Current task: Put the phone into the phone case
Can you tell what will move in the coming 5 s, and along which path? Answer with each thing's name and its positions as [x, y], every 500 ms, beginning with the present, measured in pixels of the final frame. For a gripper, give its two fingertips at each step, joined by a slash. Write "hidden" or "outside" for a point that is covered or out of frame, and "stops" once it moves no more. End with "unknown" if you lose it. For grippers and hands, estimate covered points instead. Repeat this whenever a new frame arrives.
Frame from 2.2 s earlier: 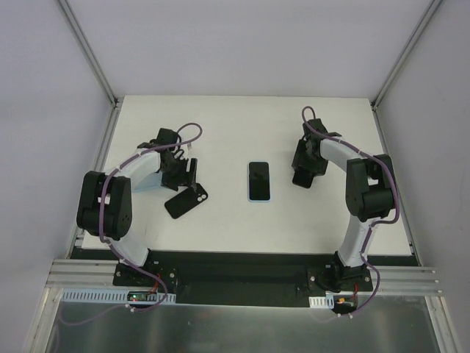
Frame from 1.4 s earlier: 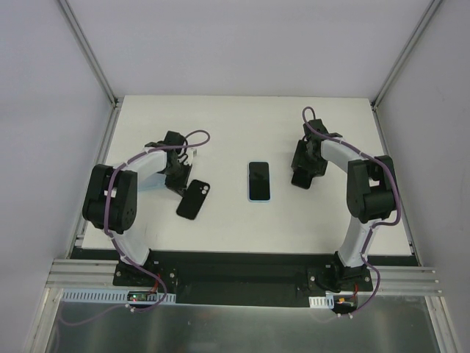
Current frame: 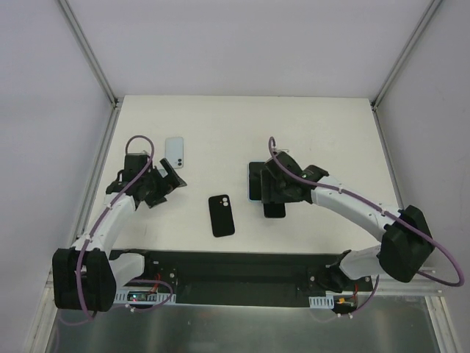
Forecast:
black phone: [273, 197] [250, 204] [226, 210] [221, 214] stops
robot's left gripper: [166, 198]/[185, 184] [151, 205]/[170, 188] [152, 207]/[171, 191] [153, 207]/[172, 191] [154, 207]/[173, 191] [160, 204]/[178, 189] [186, 212]/[199, 202] [197, 215]/[209, 206] [202, 214]/[213, 205] [207, 213]/[218, 205] [211, 211]/[219, 206]
robot's right gripper: [265, 199]/[284, 198] [222, 212]/[241, 209] [215, 214]/[233, 211] [214, 216]/[232, 213] [214, 217]/[234, 213] [213, 217]/[231, 213] [232, 210]/[239, 208] [236, 221]/[240, 220] [235, 226]/[238, 226] [237, 229]/[240, 228] [235, 225]/[236, 225]

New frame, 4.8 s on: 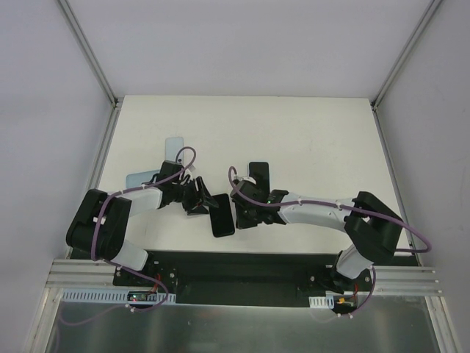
robot's left gripper: [209, 211]/[218, 205] [217, 212]/[225, 208] [217, 212]/[227, 208] [215, 209]/[225, 205] [216, 209]/[224, 206] [218, 210]/[221, 209] [216, 211]/[220, 210] [217, 214]/[225, 211] [215, 214]/[222, 211] [218, 214]/[220, 213] [219, 214]/[221, 213]
robot's right gripper: [237, 226]/[238, 226] [235, 228]/[235, 228] [239, 222]/[241, 222] [239, 215]/[248, 214] [229, 220]/[240, 218] [226, 222]/[236, 222] [225, 220]/[236, 222] [223, 213]/[240, 214] [226, 211]/[244, 210] [220, 211]/[237, 210] [223, 206]/[237, 210]

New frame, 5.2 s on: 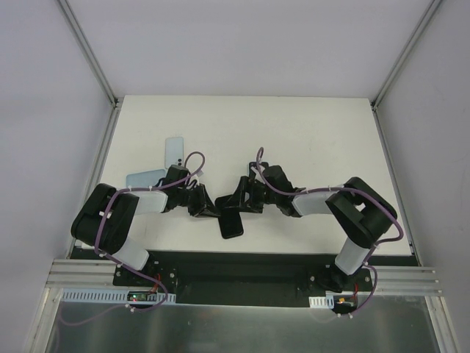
black phone case: [229, 217] [229, 217] [228, 218] [228, 218] [231, 220] [234, 222] [238, 225] [234, 233] [232, 232] [232, 228] [235, 220]
black phone: [229, 217] [229, 217] [228, 218] [228, 218] [231, 220] [234, 222] [238, 225] [234, 233] [232, 232] [232, 228] [235, 220]
robot's left gripper: [219, 214]/[221, 213] [219, 214]/[220, 214] [219, 215]/[220, 215] [220, 216]/[221, 215] [219, 216]/[223, 214] [212, 205]/[222, 202] [219, 204]/[223, 205] [223, 211]/[223, 211] [222, 212]/[222, 213] [222, 209]/[224, 209] [226, 204]/[226, 203]
robot's right gripper: [224, 206]/[237, 210] [227, 206]/[236, 210] [224, 207]/[232, 212] [224, 213]/[230, 216] [232, 218]/[233, 218] [237, 217]/[238, 216] [239, 224]/[240, 223] [233, 233]/[234, 232] [232, 234]/[233, 233] [233, 227]/[234, 226] [232, 220]/[234, 219]

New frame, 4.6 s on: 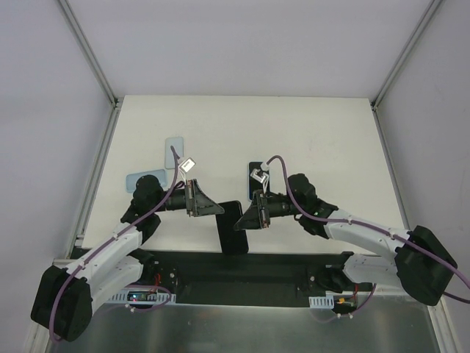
black phone case: [232, 227] [236, 219] [239, 197] [240, 184] [240, 182] [241, 184] [240, 187] [239, 190] stops
black phone: [232, 227] [236, 219] [239, 197] [240, 184] [240, 182] [241, 184] [240, 187] [239, 190] stops
robot's left gripper: [223, 207]/[224, 208] [227, 202]/[227, 202] [228, 195]/[231, 195] [235, 193]/[235, 192] [237, 192]/[236, 192] [238, 195]/[237, 195] [237, 197]/[237, 198] stops
robot's right gripper: [233, 227]/[234, 227] [233, 216]/[234, 215] [243, 191]/[244, 191] [237, 178]/[237, 178] [243, 168]/[245, 170] [249, 163]/[249, 164] [249, 166]/[250, 166] [250, 166]/[250, 166] [248, 168]/[249, 169] [245, 173]/[246, 173] [243, 174]/[243, 174]

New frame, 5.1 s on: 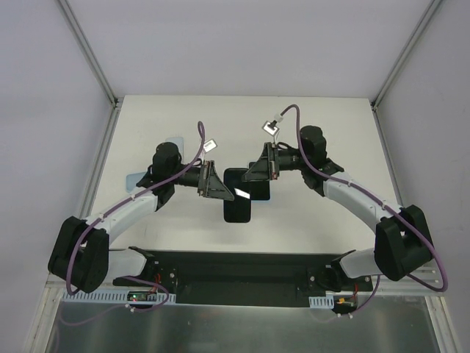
black phone case: [237, 195] [239, 208] [238, 207] [236, 205] [234, 200] [236, 199] [237, 194] [238, 185] [235, 181] stops
black phone: [237, 195] [239, 208] [238, 207] [236, 205] [234, 200] [236, 199] [237, 194] [238, 185] [235, 181] stops
robot's left gripper: [233, 194]/[234, 195] [228, 183]/[228, 183] [228, 182]/[228, 183] [224, 185]/[228, 185] [227, 191]/[228, 191] [229, 191]/[229, 190] [230, 189]/[231, 189] [233, 178]/[233, 178] [231, 173]/[232, 172] stops
robot's right gripper: [241, 178]/[242, 178] [241, 191]/[241, 190] [240, 190]/[240, 190] [238, 189]/[239, 189] [237, 182]/[237, 182] [239, 180]/[241, 182] [243, 181]/[244, 182] [258, 180]/[273, 184] [272, 189]/[290, 191] stops

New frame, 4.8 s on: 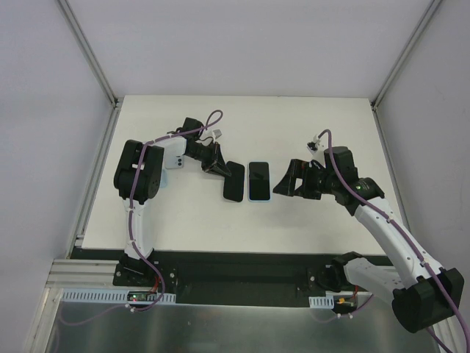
light blue phone case: [146, 180] [146, 180] [146, 180] [146, 180] [146, 180] [146, 180] [149, 184] [160, 194] [183, 206] [199, 201] [199, 201]
robot's left gripper: [230, 174]/[231, 173] [229, 170]/[230, 170] [215, 166]/[225, 160] [178, 155]/[194, 152] [157, 161]/[178, 156] [152, 175]/[168, 170] [164, 183]/[169, 182] [180, 190]/[181, 190] [203, 189]/[203, 189] [210, 183]/[211, 178] [190, 145]/[205, 126]
robot's right gripper: [274, 190]/[293, 193] [275, 190]/[294, 192] [275, 189]/[295, 191] [276, 190]/[296, 192] [277, 191]/[297, 193] [277, 191]/[297, 193] [277, 191]/[297, 193] [279, 190]/[299, 191] [280, 189]/[300, 190] [283, 190]/[303, 190] [285, 192]/[306, 192]

